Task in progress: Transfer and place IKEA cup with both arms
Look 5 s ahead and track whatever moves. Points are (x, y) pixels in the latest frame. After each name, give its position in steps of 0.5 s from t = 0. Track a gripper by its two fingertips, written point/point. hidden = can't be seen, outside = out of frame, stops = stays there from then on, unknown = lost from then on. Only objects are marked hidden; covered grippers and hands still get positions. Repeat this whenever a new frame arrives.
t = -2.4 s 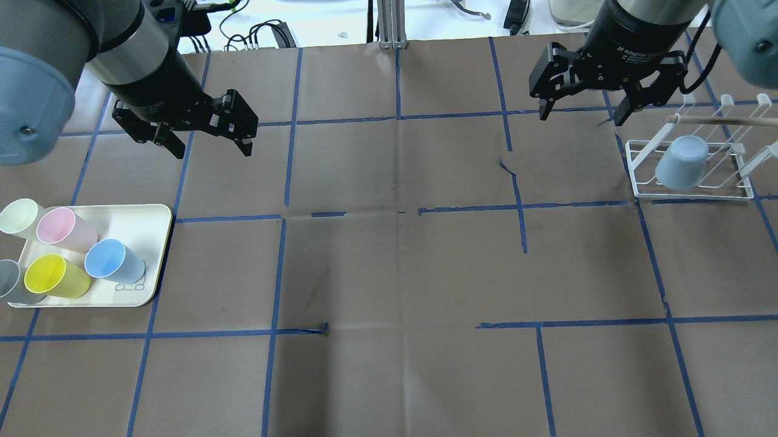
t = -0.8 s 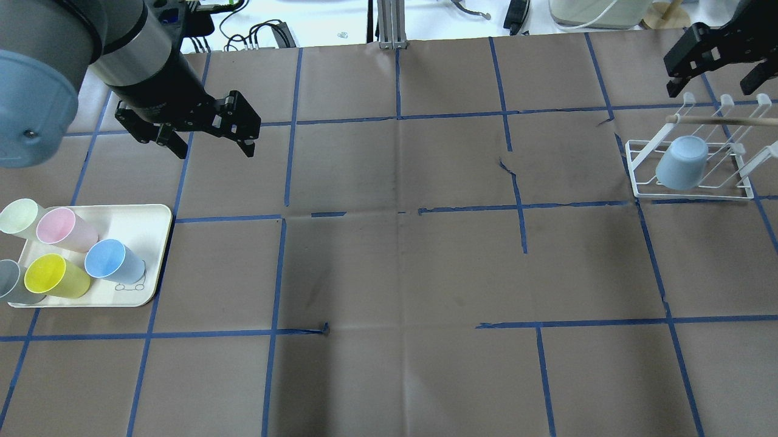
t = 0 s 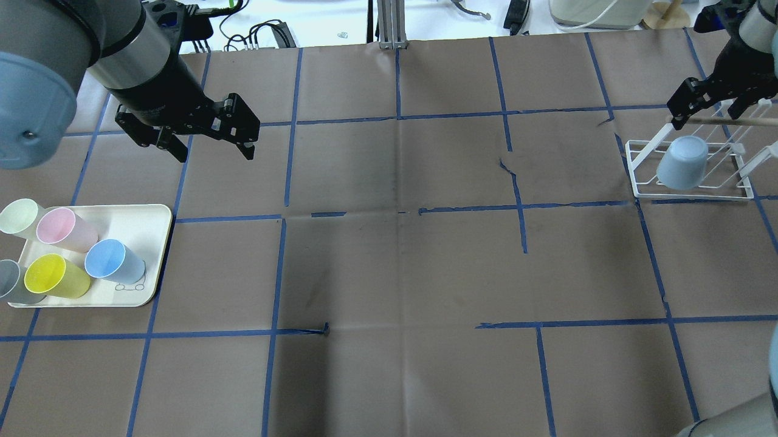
light blue cup: (682, 163) (682, 163) (682, 163) (678, 160) (692, 140) (703, 145) (695, 151) (620, 150) (503, 127) (408, 118) (375, 122)
robot's left gripper: (190, 157)/(250, 154) (191, 159)/(251, 155) (191, 159)/(251, 156) (191, 159)/(251, 155) (190, 159)/(250, 155) (189, 158)/(248, 156) (187, 157)/(246, 157) (208, 176)/(261, 169) (221, 196)/(260, 176) (288, 187)/(308, 144) (309, 135)/(311, 76)
robot's right gripper: (679, 121)/(732, 111) (659, 151)/(709, 142) (660, 164)/(708, 156) (669, 158)/(704, 152) (680, 142)/(717, 136) (691, 142)/(730, 136) (694, 149)/(736, 144) (606, 145)/(638, 159) (509, 115)/(524, 147) (412, 105)/(418, 146) (383, 112)/(384, 154)

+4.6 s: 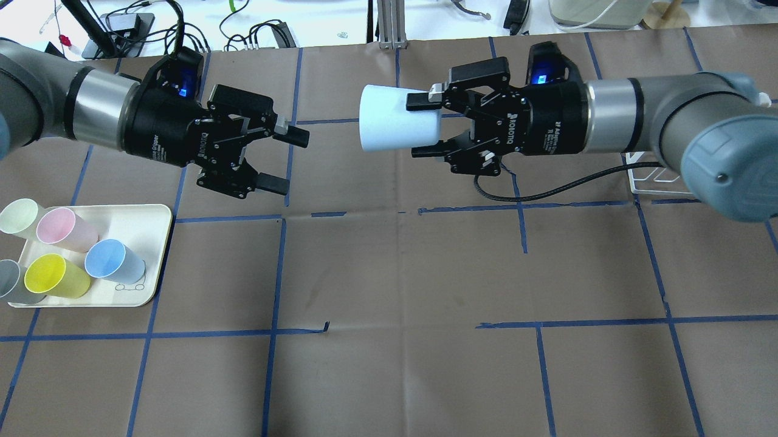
light blue cup: (399, 118) (372, 123) (371, 123) (371, 123) (370, 123) (371, 125) (368, 125) (330, 150) (234, 187) (148, 193) (126, 191)
robot's left gripper: (293, 184)/(311, 138) (308, 131)/(309, 71) (325, 130)/(329, 69) (346, 138)/(354, 81) (355, 120)/(359, 94) (357, 104)/(357, 101) (356, 103)/(357, 101) (343, 111)/(344, 109) (238, 182)/(240, 181) (157, 186)/(159, 186) (140, 188)/(142, 188)
robot's right gripper: (404, 106)/(409, 147) (383, 112)/(384, 154) (382, 112)/(382, 154) (381, 111)/(382, 153) (381, 111)/(382, 153) (381, 110)/(382, 153) (393, 97)/(393, 158) (456, 92)/(458, 146) (491, 79)/(515, 127) (525, 85)/(578, 110) (547, 110)/(616, 113)

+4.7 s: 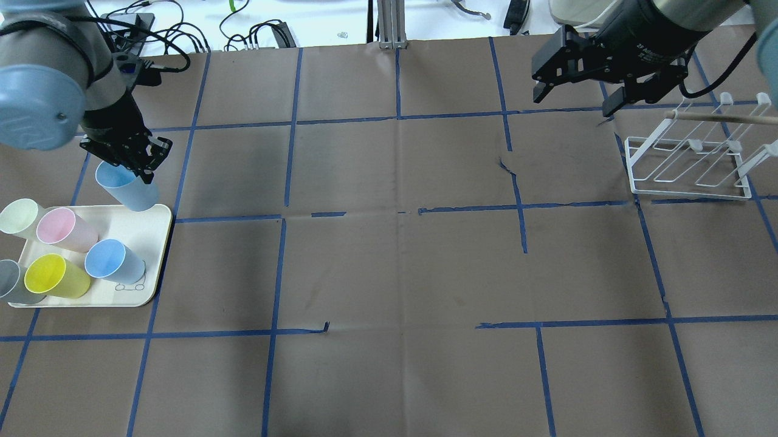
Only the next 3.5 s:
light blue cup: (126, 185) (125, 196) (123, 207) (123, 218) (127, 221) stops
robot's left gripper: (147, 181)/(149, 181) (138, 196)/(140, 196) (142, 206)/(143, 206) (141, 215)/(143, 215) (139, 215)/(147, 215) (117, 199)/(156, 201) (142, 154)/(192, 164) (202, 130)/(261, 138)
robot's right gripper: (540, 99)/(603, 111) (555, 112)/(625, 113) stops

